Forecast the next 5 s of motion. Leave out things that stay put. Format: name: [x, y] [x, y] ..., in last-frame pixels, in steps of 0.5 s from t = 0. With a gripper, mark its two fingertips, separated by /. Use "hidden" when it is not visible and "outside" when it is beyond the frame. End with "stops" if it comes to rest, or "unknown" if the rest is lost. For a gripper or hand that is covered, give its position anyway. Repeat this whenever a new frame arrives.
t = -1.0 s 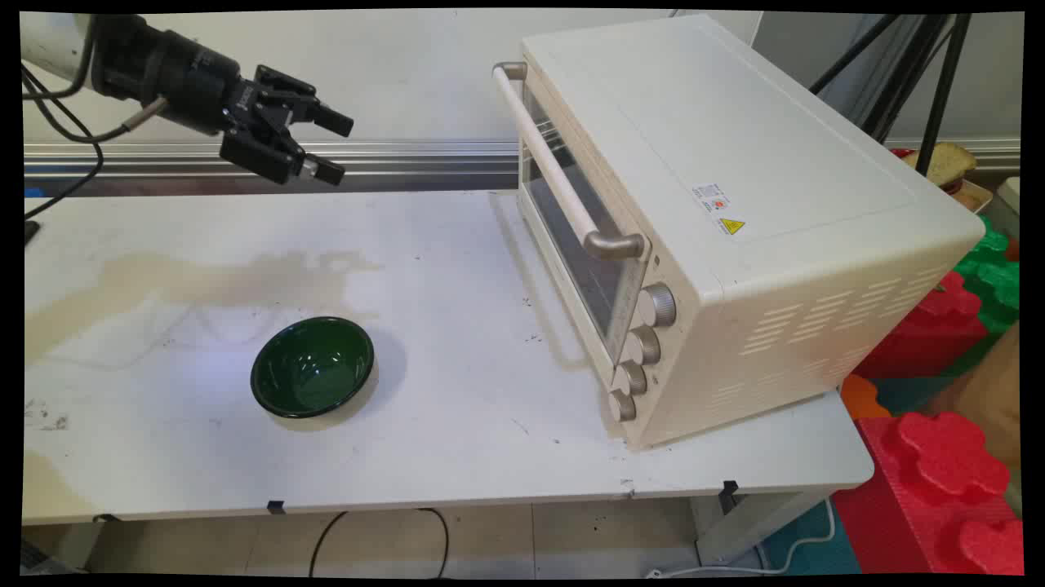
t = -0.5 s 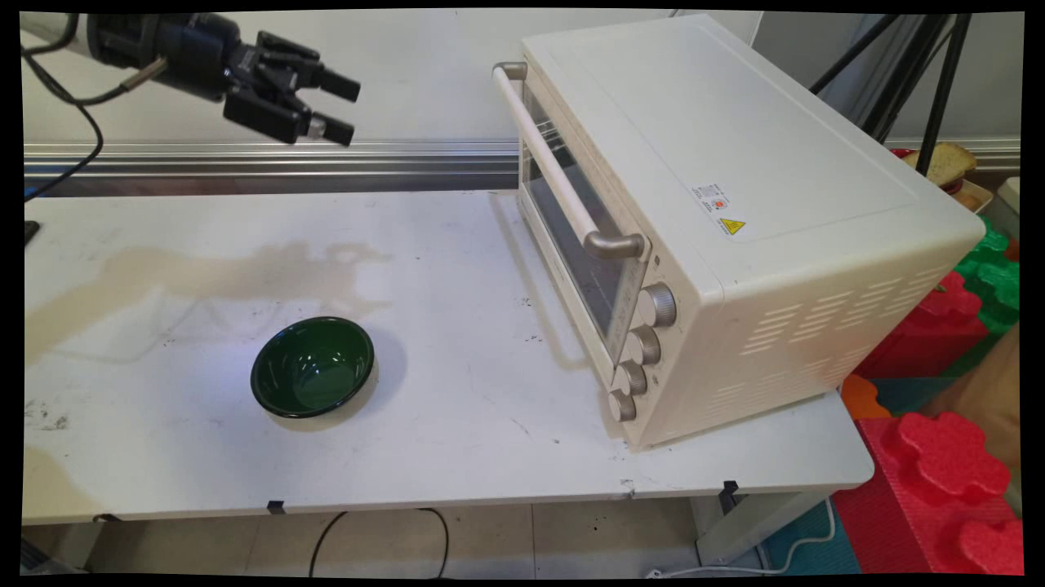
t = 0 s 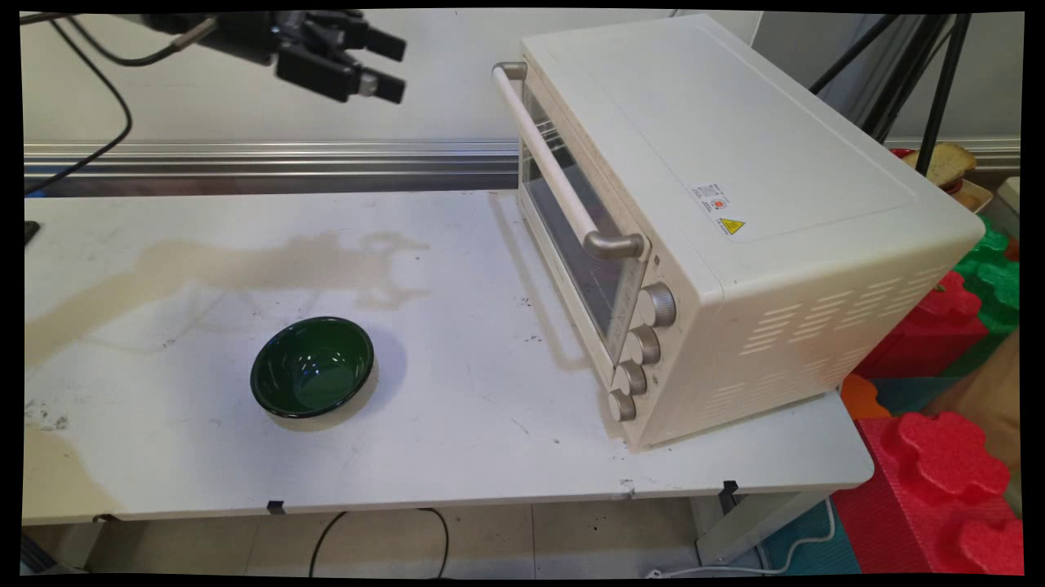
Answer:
toaster oven glass door: [573, 210] [573, 210] [573, 210] [573, 210] [573, 210] [572, 210] [560, 214] [542, 223] [519, 236] [499, 253] [487, 269]
black robot gripper: [402, 93]/[405, 51] [476, 91]/[470, 49] [531, 113]/[521, 72] [554, 116]/[547, 93] [560, 126]/[550, 117] [561, 136]/[552, 130] [545, 152]/[537, 143] [515, 172]/[507, 164] [475, 210]/[469, 199] [440, 246]/[434, 233] [415, 274]/[410, 261]

